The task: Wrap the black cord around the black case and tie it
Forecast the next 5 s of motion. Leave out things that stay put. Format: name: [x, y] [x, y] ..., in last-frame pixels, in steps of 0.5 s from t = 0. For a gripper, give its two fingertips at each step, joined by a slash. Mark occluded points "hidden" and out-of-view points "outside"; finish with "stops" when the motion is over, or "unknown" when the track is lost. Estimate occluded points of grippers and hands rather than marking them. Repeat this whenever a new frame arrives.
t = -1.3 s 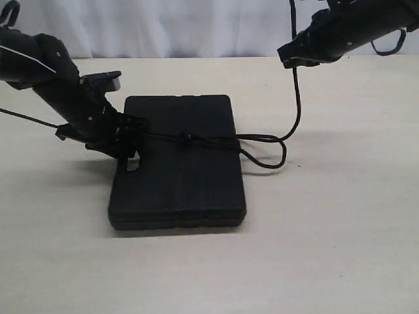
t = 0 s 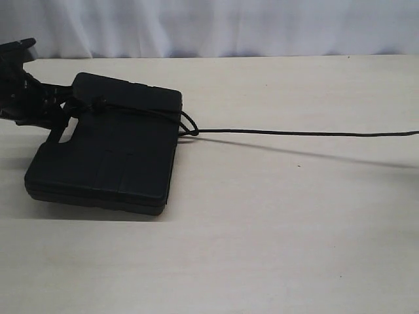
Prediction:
black plastic case: [108, 144] [108, 144] [108, 144] [108, 144] [109, 144] [126, 142] [163, 139] [183, 139] stops
black cord: [224, 131] [224, 132] [224, 132] [224, 132] [224, 133] [235, 126] [257, 112] [267, 110] stops
robot's left gripper: [58, 123]/[67, 121] [58, 124]/[67, 122] [58, 124]/[67, 122] [58, 124]/[67, 122] [58, 124]/[67, 122] [64, 125]/[73, 123] [110, 114]/[126, 110] [102, 90]/[105, 89] [31, 174]/[31, 174] outside outside
robot's right gripper: outside outside [266, 103]/[283, 90] [209, 142]/[214, 122] [210, 134]/[211, 130] [226, 124]/[227, 121] [264, 105]/[265, 103] [279, 123]/[301, 110] [356, 118]/[359, 117] outside outside

